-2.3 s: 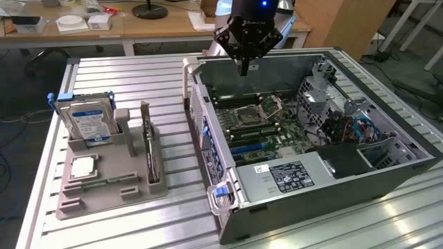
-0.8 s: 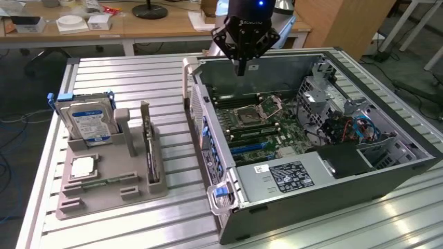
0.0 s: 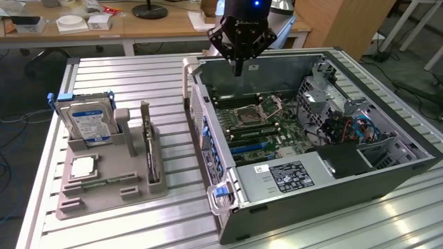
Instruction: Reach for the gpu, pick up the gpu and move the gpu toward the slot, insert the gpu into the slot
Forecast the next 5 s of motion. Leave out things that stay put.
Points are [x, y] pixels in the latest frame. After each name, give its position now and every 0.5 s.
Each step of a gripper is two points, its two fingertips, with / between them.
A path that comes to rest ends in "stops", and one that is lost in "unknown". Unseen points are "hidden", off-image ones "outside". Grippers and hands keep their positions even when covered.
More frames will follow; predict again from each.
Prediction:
gripper: [236, 76]/[236, 76] [234, 76]/[234, 76] [233, 76]/[232, 76] [230, 76]/[230, 76] [228, 76]/[228, 76] [227, 76]/[227, 76] [225, 77]/[225, 77] [223, 77]/[223, 77] [221, 77]/[221, 77] [219, 77]/[219, 77] [218, 77]/[217, 77]

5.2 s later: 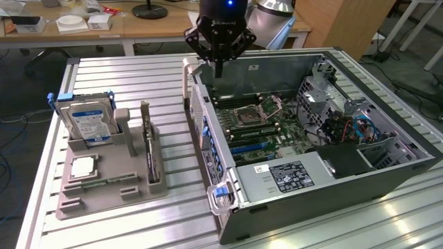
gripper: [217, 77]/[217, 77] [215, 78]/[215, 78] [213, 78]/[213, 78] [211, 78]/[211, 78] [209, 78]/[209, 78] [207, 78]/[207, 78] [205, 78]/[205, 78] [203, 79]/[203, 79] [201, 79]/[201, 79] [200, 79]/[199, 79] [198, 79]/[198, 79]

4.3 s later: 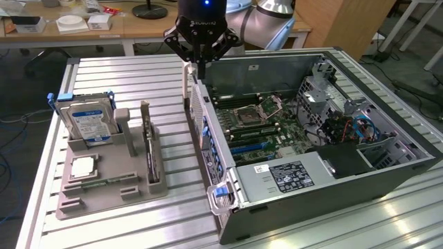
gripper: [200, 79]/[200, 79] [198, 79]/[198, 79] [197, 79]/[196, 79] [195, 79]/[195, 79] [193, 80]/[193, 80] [191, 80]/[191, 80] [189, 80]/[189, 80] [187, 80]/[187, 80] [185, 80]/[185, 80] [183, 80]/[183, 80] [182, 81]/[181, 81]

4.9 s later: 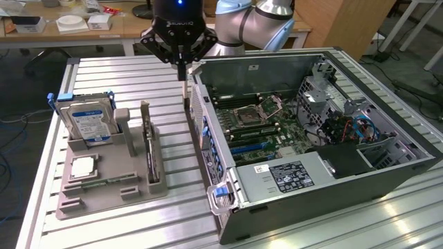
gripper: [182, 81]/[182, 81] [180, 81]/[180, 81] [178, 81]/[178, 81] [176, 81]/[176, 81] [174, 81]/[174, 81] [172, 81]/[172, 81] [171, 82]/[170, 82] [169, 82]/[169, 82] [167, 82]/[167, 82] [164, 82]/[164, 82] [161, 83]/[161, 83]

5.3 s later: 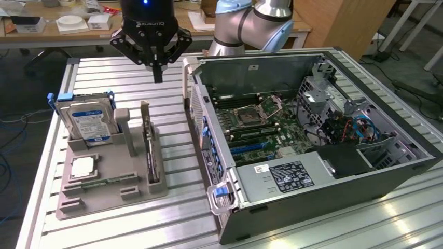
gripper: [159, 83]/[159, 83] [155, 83]/[155, 83] [151, 83]/[151, 83] [148, 84]/[148, 84] [145, 84]/[145, 84] [143, 84]/[143, 84] [141, 84]/[141, 84] stops

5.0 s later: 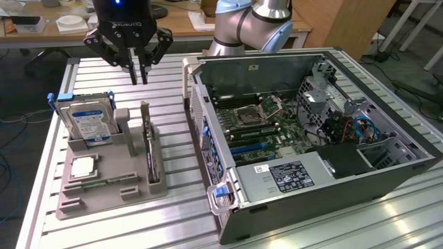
gripper: [142, 84]/[138, 85] [147, 84]/[133, 85] [148, 84]/[127, 85] [146, 85]/[125, 87] [146, 88]/[125, 89] [147, 91]/[125, 93] [147, 94]/[125, 96] [147, 97]/[126, 99] [148, 98]/[126, 100] stops

